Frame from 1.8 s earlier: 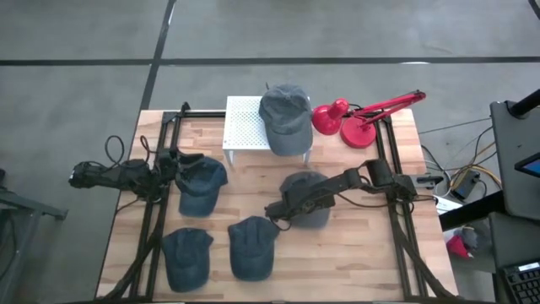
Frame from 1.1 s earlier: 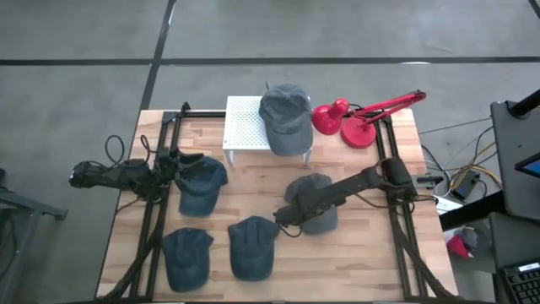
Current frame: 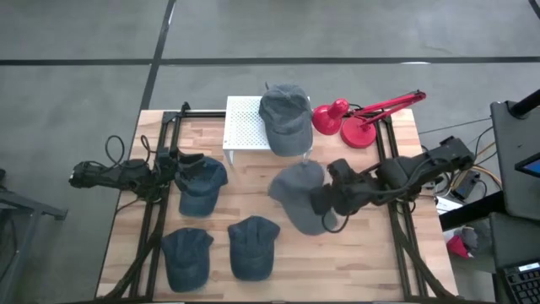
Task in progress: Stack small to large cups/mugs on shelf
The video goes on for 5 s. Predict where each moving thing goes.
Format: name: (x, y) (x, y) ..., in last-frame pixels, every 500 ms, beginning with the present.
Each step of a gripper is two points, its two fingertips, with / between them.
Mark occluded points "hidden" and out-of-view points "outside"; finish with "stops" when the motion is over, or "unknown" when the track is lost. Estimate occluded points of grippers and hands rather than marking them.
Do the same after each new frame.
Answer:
gray baseball cap: (301, 197) (296, 168) (291, 140) (285, 111) (286, 112) (289, 117) stops
robot's right gripper: (318, 195)/(318, 195) (307, 161)/(307, 161) (300, 123)/(300, 123) (299, 113)/(299, 113) (297, 109)/(297, 109) (301, 117)/(301, 117) (301, 120)/(302, 120) (299, 118)/(307, 118) (306, 115)/(317, 113) (315, 131)/(323, 126) (331, 141)/(335, 139)

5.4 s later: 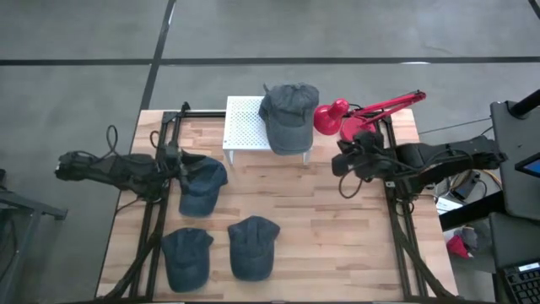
robot's left gripper: (209, 158)/(212, 166) (204, 158)/(208, 166) (192, 161)/(197, 169) (189, 176)/(194, 183) (191, 180)/(198, 184) (194, 180)/(202, 184) (200, 181)/(208, 184) (201, 182)/(212, 184) (201, 184)/(215, 189) (207, 186)/(221, 193) (208, 188)/(219, 194)
robot's right gripper: (337, 143)/(339, 142) (351, 138)/(352, 137) (342, 148)/(342, 148) (338, 154)/(338, 153) stops

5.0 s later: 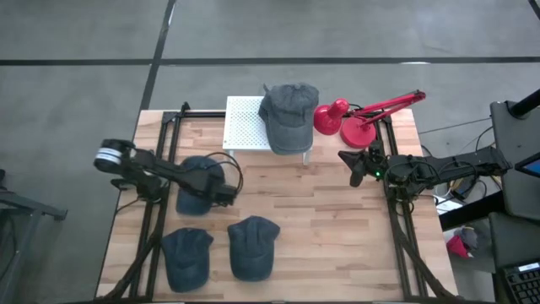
dark blue baseball cap: (199, 185) (199, 188) (197, 177) (198, 156) (209, 127) (225, 115) (235, 117) (239, 119) (241, 120) stops
robot's left gripper: (208, 188)/(219, 194) (218, 189)/(218, 189) (213, 180)/(213, 180) (215, 153)/(215, 153) (226, 124)/(227, 124) (240, 108)/(241, 108) (251, 113)/(252, 113) (254, 115)/(255, 115) (258, 117)/(258, 117) (257, 116)/(260, 117) (259, 116)/(266, 117)

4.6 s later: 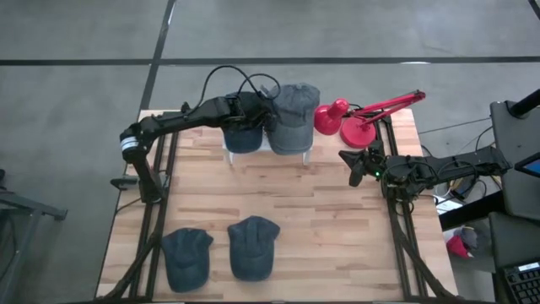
robot's left gripper: (257, 117)/(260, 117) (259, 116)/(266, 118) (257, 114)/(265, 115) (254, 107)/(262, 110) (252, 97)/(260, 100) (239, 109)/(247, 112) (209, 122)/(218, 123) (207, 122)/(216, 122) (219, 112)/(228, 112) (227, 109)/(236, 109) (230, 107)/(239, 108)

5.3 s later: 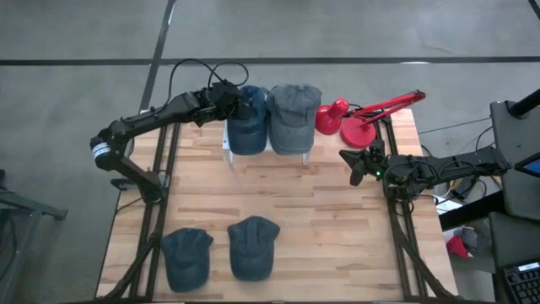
dark blue baseball cap: (186, 258) (186, 258) (186, 258) (186, 258) (186, 258) (186, 258) (186, 258) (186, 258) (188, 256) (194, 243) (203, 220)
robot's left gripper: (229, 104)/(237, 105) (227, 93)/(236, 94) (210, 130)/(219, 133) (212, 171)/(222, 172) (210, 202)/(220, 203) (205, 230)/(215, 230) (192, 249)/(202, 249) (192, 247)/(202, 248) (199, 251)/(207, 251) (212, 245)/(213, 245) (207, 219)/(208, 219)

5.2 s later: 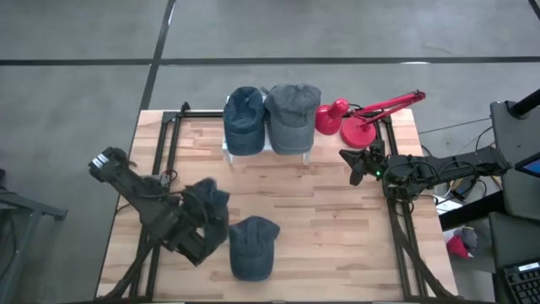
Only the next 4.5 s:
dark blue baseball cap: (207, 211) (225, 169) (225, 118) (240, 110) (243, 113) (245, 117) (246, 120) stops
robot's left gripper: (216, 205)/(216, 205) (227, 164)/(227, 164) (231, 111)/(231, 111) (236, 99)/(236, 99) (243, 103)/(243, 103) (253, 107)/(253, 107) (261, 107)/(261, 107) (260, 112)/(261, 112) (257, 110)/(264, 113) (250, 104)/(259, 107)

